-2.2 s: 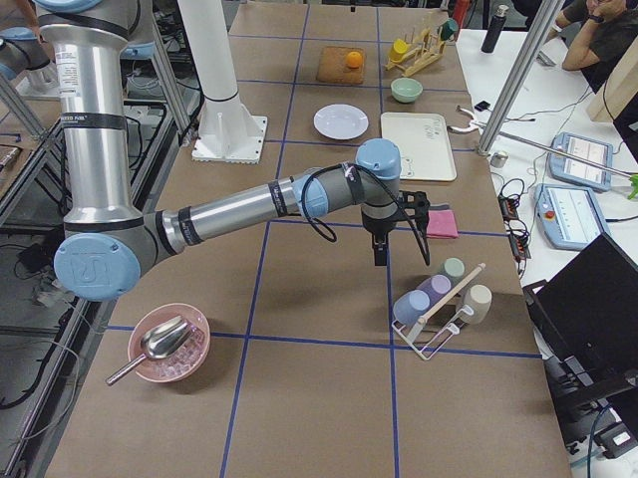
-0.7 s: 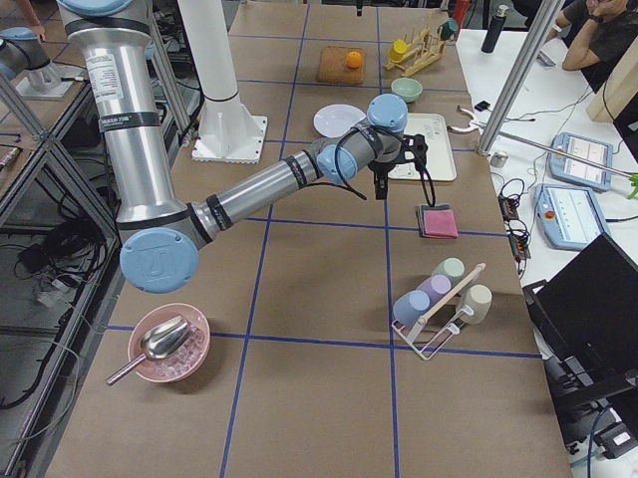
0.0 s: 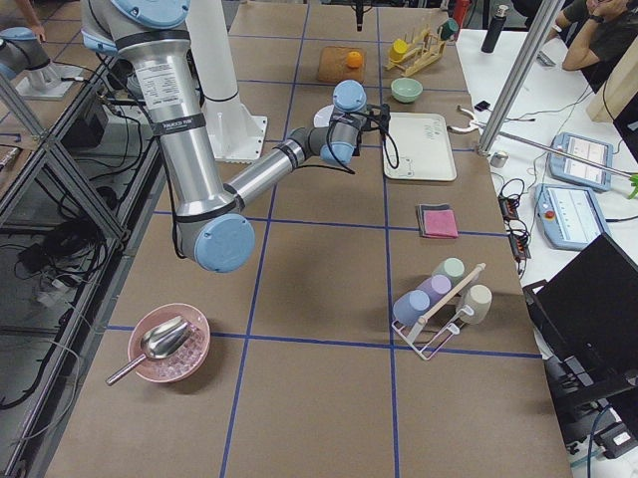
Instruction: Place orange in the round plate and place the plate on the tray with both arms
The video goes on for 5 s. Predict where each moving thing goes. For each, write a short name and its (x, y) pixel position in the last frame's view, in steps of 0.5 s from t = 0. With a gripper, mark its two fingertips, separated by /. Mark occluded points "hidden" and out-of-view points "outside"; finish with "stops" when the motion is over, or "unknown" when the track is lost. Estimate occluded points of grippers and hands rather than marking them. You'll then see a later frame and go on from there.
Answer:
orange: (354, 60) (354, 60) (354, 60) (354, 60) (354, 60) (356, 60) (351, 76) (345, 95) (344, 102) (342, 110) (342, 113)
left gripper: (353, 155)/(359, 155) (339, 145)/(345, 145) (335, 142)/(341, 142) (333, 140)/(339, 140) (330, 139)/(336, 139) (331, 138)/(337, 139) (332, 136)/(336, 139) (333, 134)/(336, 138) stops
right gripper: (359, 31)/(361, 28) (357, 50)/(359, 45) (357, 56)/(359, 51) (357, 61)/(358, 54) (358, 65)/(358, 57) (361, 66)/(360, 58) (358, 81)/(356, 72) (353, 97)/(350, 88) stops

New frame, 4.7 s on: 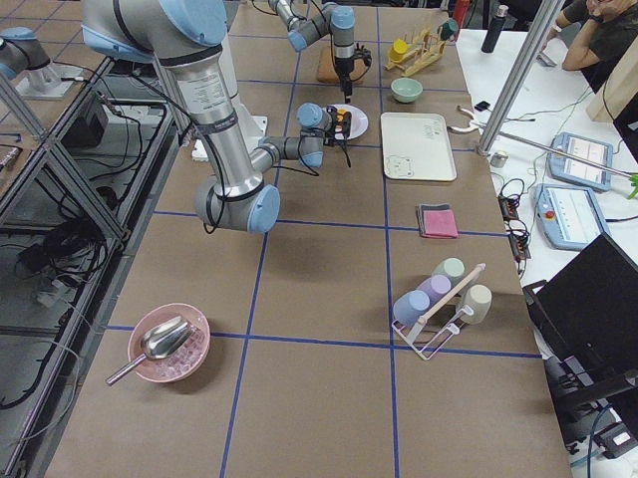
orange: (342, 113) (342, 113) (345, 108) (352, 99) (364, 92) (392, 97) (402, 112) (412, 127) (419, 136) hidden hidden
white round plate: (341, 122) (342, 119) (345, 113) (351, 103) (362, 96) (388, 101) (398, 116) (408, 132) (414, 142) stops
left gripper: (334, 132)/(335, 136) (335, 129)/(336, 133) (337, 121)/(338, 125) (342, 110)/(343, 114) (351, 101)/(352, 105) (373, 104)/(373, 108) (381, 114)/(381, 119) (390, 125)/(388, 130) (399, 142)/(398, 146) (410, 168)/(412, 172) (421, 194)/(425, 197)
right gripper: (348, 103)/(346, 96) (351, 96)/(350, 89) (356, 85)/(356, 78) (362, 70)/(362, 63) (369, 54)/(369, 49) (372, 43)/(373, 38) (373, 41)/(374, 37) (374, 40)/(375, 35) (374, 36)/(375, 31) (372, 27)/(373, 23) (370, 17)/(372, 14)

